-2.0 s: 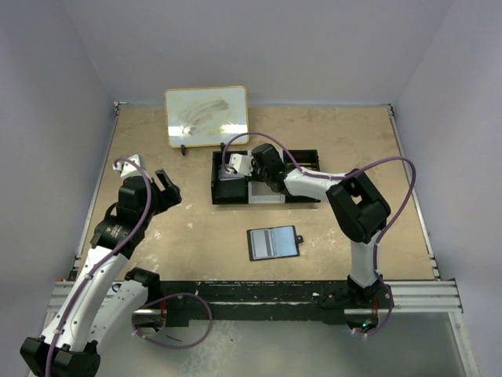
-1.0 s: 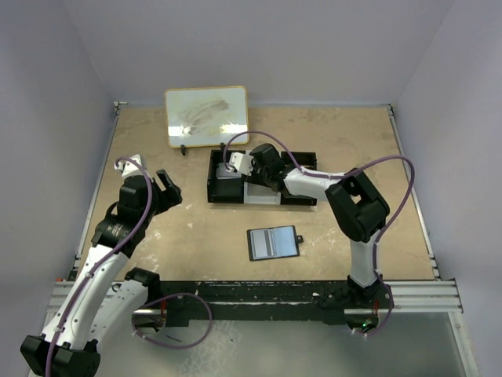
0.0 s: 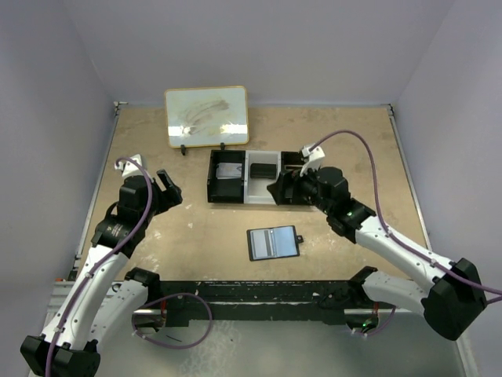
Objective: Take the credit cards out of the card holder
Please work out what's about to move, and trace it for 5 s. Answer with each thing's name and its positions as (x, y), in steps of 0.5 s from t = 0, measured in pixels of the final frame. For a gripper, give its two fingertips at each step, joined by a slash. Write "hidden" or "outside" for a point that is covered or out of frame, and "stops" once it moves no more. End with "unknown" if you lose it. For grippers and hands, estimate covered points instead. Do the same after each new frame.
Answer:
black card holder with clear sleeves: (273, 243) (273, 243) (273, 243) (273, 243) (273, 243) (273, 243) (270, 242) (267, 240) stops
robot's left gripper: (158, 198)/(179, 190) (155, 198)/(177, 189) (154, 199)/(176, 189) (154, 199)/(176, 190) (154, 199)/(176, 190) (154, 199)/(177, 190) (159, 200)/(181, 191) (169, 201)/(190, 193) (169, 201)/(190, 194) (169, 201)/(190, 194) (196, 210)/(212, 203)
robot's right gripper: (268, 186)/(290, 177) (261, 239)/(278, 235) (253, 244)/(269, 241) (255, 246)/(271, 244) (253, 246)/(271, 243) (253, 246)/(269, 243) (253, 244)/(267, 243) (249, 242)/(264, 241) (246, 239)/(263, 237) (248, 239)/(261, 238) (246, 237)/(258, 237)

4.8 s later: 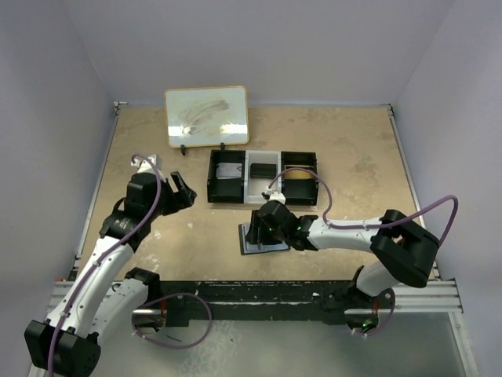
robot's left gripper: (175, 200)/(195, 194) (217, 218)/(230, 213) (233, 221)/(242, 217) (240, 223)/(247, 220) (244, 224)/(249, 221) (249, 225)/(251, 225) (257, 225)/(264, 223) (266, 230)/(274, 228) (258, 227)/(266, 224) (256, 232)/(265, 230) (256, 234)/(265, 231)
robot's right gripper: (248, 238)/(261, 237) (246, 237)/(258, 237) (246, 237)/(258, 237) (245, 236)/(256, 236) (245, 236)/(256, 236) (244, 237)/(260, 237) (258, 231)/(276, 231) (272, 230)/(290, 233) (272, 235)/(283, 237) (275, 231)/(277, 232) (275, 233)/(277, 233)

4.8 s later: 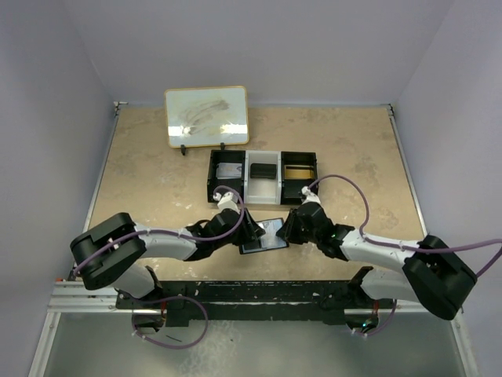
robot's left gripper: (255, 234)/(264, 232) (257, 234)/(265, 231) (258, 235)/(262, 233) (260, 236)/(260, 235) (254, 237)/(255, 236) (255, 237)/(256, 236) (254, 237)/(257, 236) (258, 237)/(259, 237) (257, 237)/(257, 237) (251, 239)/(252, 239) (244, 241)/(245, 240)
robot's right gripper: (277, 233)/(279, 233) (273, 233)/(274, 233) (274, 234)/(275, 234) (274, 234)/(275, 234) (273, 234)/(275, 234) (267, 229)/(269, 229) (264, 234)/(266, 234) (264, 234)/(267, 234) (268, 236)/(272, 236) (263, 234)/(267, 234) (254, 235)/(258, 235)

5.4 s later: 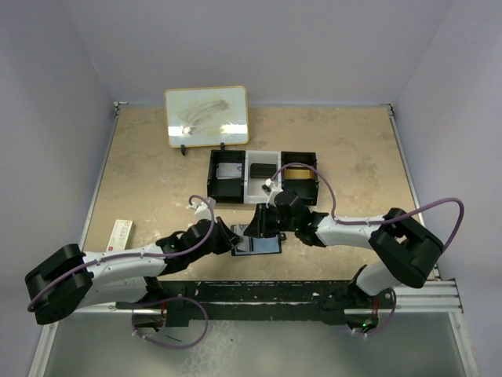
silver credit card: (245, 239) (246, 239) (246, 240) (249, 241) (252, 242) (255, 243) (257, 241) (257, 241) (256, 241) (258, 237) (260, 225)
robot's left gripper: (241, 239)/(242, 238) (239, 241)/(240, 241) (241, 241)/(242, 240) (242, 243)/(244, 242) (241, 243)/(242, 242) (245, 242)/(246, 242) (241, 242)/(243, 242) (246, 241)/(248, 241) (247, 241)/(248, 241) (241, 240)/(245, 240) (219, 219)/(238, 217)
robot's right gripper: (245, 232)/(248, 232) (257, 237)/(260, 237) (255, 235)/(260, 236) (254, 241)/(258, 242) (252, 241)/(257, 242) (255, 242)/(256, 243) (259, 239)/(259, 239) (258, 238)/(259, 238) (256, 239)/(256, 240) (258, 236)/(258, 236) (260, 223)/(260, 223)

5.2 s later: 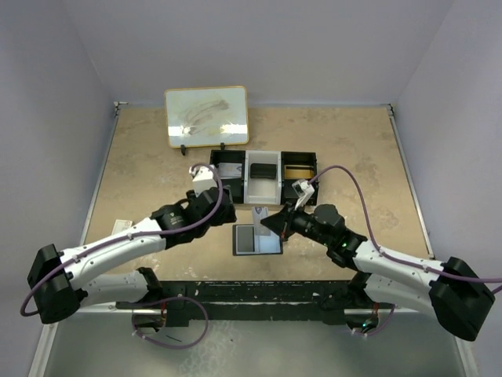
silver credit card: (260, 221) (249, 207) (227, 186) hidden hidden hidden hidden hidden hidden (231, 173) (231, 173)
robot's left gripper: (211, 210)/(233, 208) (152, 189)/(176, 182) (141, 194)/(166, 186) (134, 194)/(159, 184) (133, 194)/(158, 184) (133, 194)/(158, 184) (132, 194)/(157, 184) (132, 194)/(157, 184) (135, 194)/(160, 185) (137, 194)/(161, 185) (155, 194)/(175, 189)
robot's right gripper: (261, 220)/(261, 220) (248, 208)/(248, 208) (227, 187)/(227, 187) (219, 173)/(219, 173) (222, 165)/(222, 165) (228, 161)/(228, 161) (230, 164)/(230, 164) (232, 168)/(232, 164) (233, 175)/(235, 162) (231, 155)/(238, 143) (260, 197)/(275, 194)

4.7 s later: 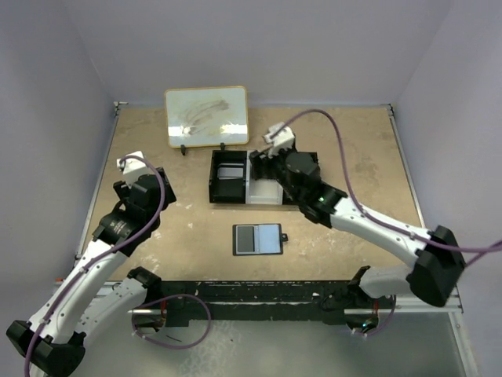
robot's left gripper: (140, 194)/(164, 186) (188, 203)/(203, 201) (229, 231)/(238, 230) (236, 234)/(241, 234) (236, 239)/(238, 239) stops
robot's right gripper: (250, 155)/(272, 144) (262, 223)/(271, 223) (253, 237)/(258, 238) (251, 239)/(254, 240) (250, 239)/(252, 240) (252, 240)/(252, 240) (254, 241)/(254, 241) (248, 239)/(249, 240) stops

